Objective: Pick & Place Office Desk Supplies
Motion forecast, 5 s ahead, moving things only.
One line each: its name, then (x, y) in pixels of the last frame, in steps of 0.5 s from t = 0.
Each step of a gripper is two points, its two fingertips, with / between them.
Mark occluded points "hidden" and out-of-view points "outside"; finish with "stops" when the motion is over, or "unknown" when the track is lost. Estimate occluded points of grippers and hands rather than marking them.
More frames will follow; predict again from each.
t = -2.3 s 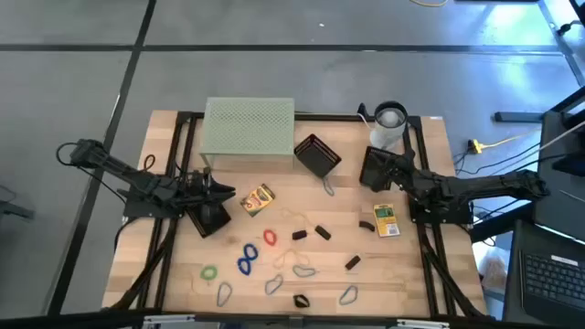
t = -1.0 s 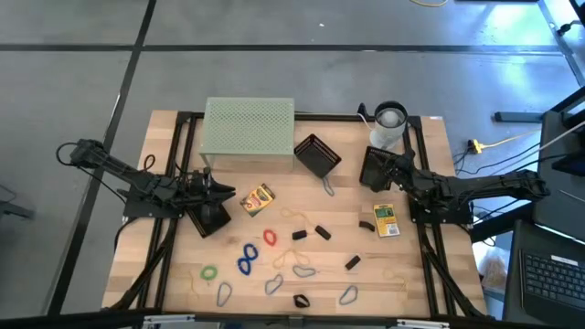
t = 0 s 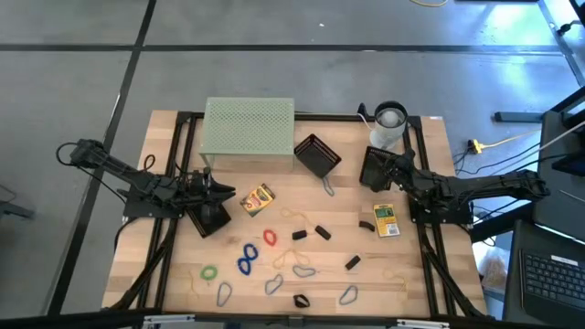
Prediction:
robot's left gripper: (236, 191)/(236, 194) (236, 191)/(236, 194) (236, 191)/(236, 194) (236, 191)/(236, 194) (236, 191)/(236, 194) (236, 190)/(236, 194) (236, 188)/(236, 192) (233, 180)/(234, 184) (233, 177)/(233, 183) (231, 174)/(232, 185) (237, 176)/(239, 188)
robot's right gripper: (371, 156)/(374, 153) (371, 156)/(374, 153) (371, 156)/(374, 153) (371, 156)/(374, 153) (371, 156)/(374, 153) (367, 161)/(370, 158) (359, 177)/(360, 173) stops

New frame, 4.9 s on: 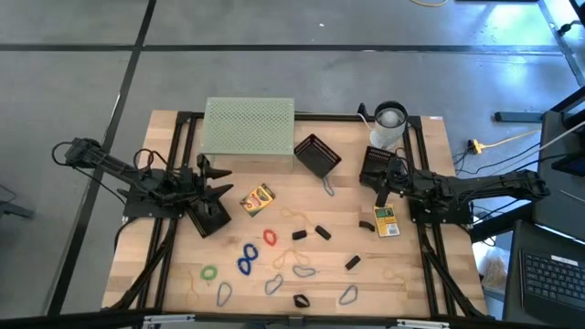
red hair tie: (270, 238) (270, 238) (270, 238) (270, 238) (270, 238) (270, 237) (275, 235) (263, 223) (237, 211) (222, 206) hidden
robot's left gripper: (234, 174)/(235, 186) (247, 181)/(249, 193) (268, 199)/(268, 212) (269, 222)/(268, 233) (273, 227)/(271, 238) (270, 230)/(269, 235) (276, 231)/(275, 232) (266, 220)/(266, 221) (213, 206)/(213, 207) (202, 209)/(203, 211) (202, 208)/(206, 216)

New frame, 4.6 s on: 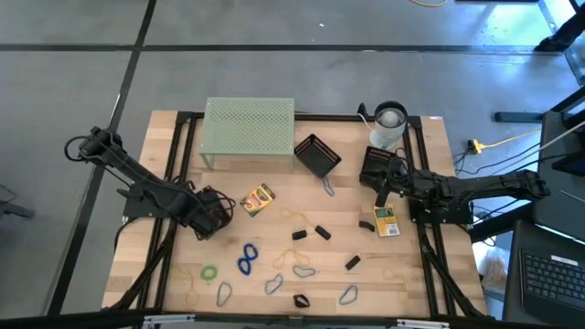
red hair tie: (220, 207) hidden hidden hidden hidden hidden hidden hidden (210, 221) (210, 221) hidden
blue hair tie: (250, 251) (250, 251) (250, 251) hidden hidden hidden hidden (238, 199) (210, 206) hidden hidden
robot's left gripper: (202, 209)/(204, 213) (206, 209)/(210, 217) (251, 230)/(251, 241) (250, 239)/(248, 249) (251, 241)/(250, 245) (264, 241)/(263, 241) (260, 204)/(260, 205) (225, 190)/(225, 191) (204, 196)/(205, 197) (199, 202)/(202, 206) (235, 217)/(237, 227)

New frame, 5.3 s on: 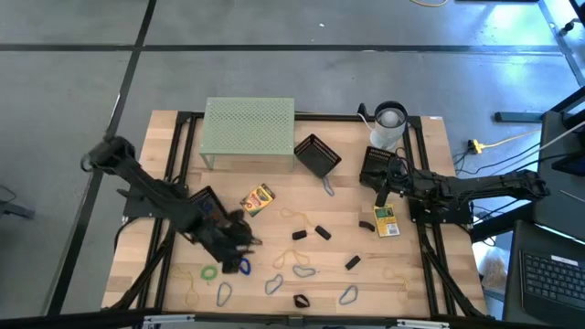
blue hair tie: (244, 266) (244, 266) hidden (289, 225) (299, 204) (277, 194) (280, 225) (252, 212) (213, 203) (210, 206) (207, 209)
robot's left gripper: (256, 243)/(254, 254) (249, 255)/(245, 264) (250, 256)/(249, 257) (286, 224)/(286, 224) (298, 207)/(298, 208) (265, 196)/(266, 197) (279, 234)/(279, 235) (247, 208)/(248, 209) (204, 202)/(205, 203) (202, 204)/(206, 210) (232, 247)/(233, 255)

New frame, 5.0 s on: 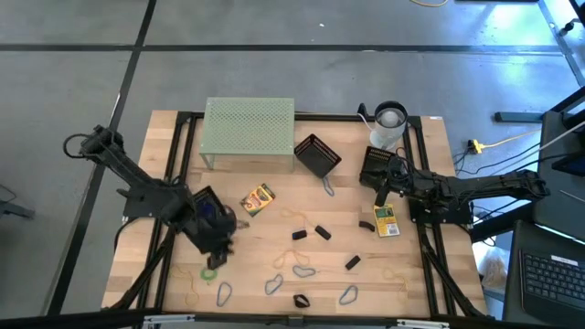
green hair tie: (209, 272) hidden hidden hidden hidden (271, 248) (290, 228) (308, 192) (301, 168) (294, 168) hidden
robot's left gripper: (232, 247)/(233, 255) (214, 269)/(215, 277) (207, 274)/(208, 282) (210, 270)/(210, 274) (225, 268)/(225, 268) (259, 254)/(259, 255) (296, 232)/(296, 233) (308, 185)/(309, 186) (298, 164)/(298, 164) (302, 189)/(302, 190) (248, 210)/(248, 211)

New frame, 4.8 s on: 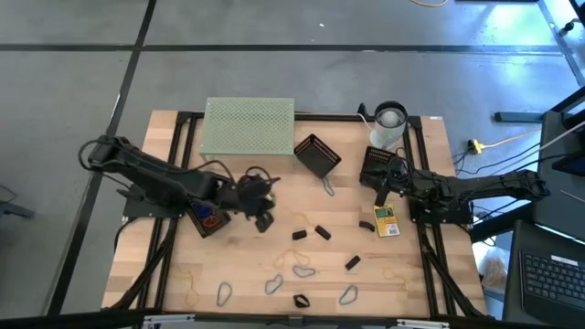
red hair tie: (210, 221) hidden hidden hidden hidden hidden hidden hidden (254, 212) hidden hidden
blue hair tie: (205, 209) hidden hidden hidden hidden hidden hidden hidden (260, 197) (272, 154) hidden
blue hair tie: (207, 209) hidden hidden hidden hidden hidden hidden hidden (261, 197) (274, 154) hidden
green hair tie: hidden hidden hidden hidden hidden hidden hidden hidden (262, 208) (272, 168) hidden
black mesh basket: (207, 211) (207, 211) (207, 211) (207, 211) (207, 211) (207, 211) (209, 211) (224, 209) (256, 203) (271, 158) (239, 123)
robot's left gripper: (272, 206)/(272, 207) (216, 209)/(216, 210) (205, 205)/(210, 211) (221, 213)/(226, 221) (220, 217)/(225, 226) (217, 221)/(222, 229) (220, 224)/(220, 224) (229, 237)/(229, 237) (255, 225)/(255, 225) (268, 180)/(267, 180) (238, 145)/(238, 145)

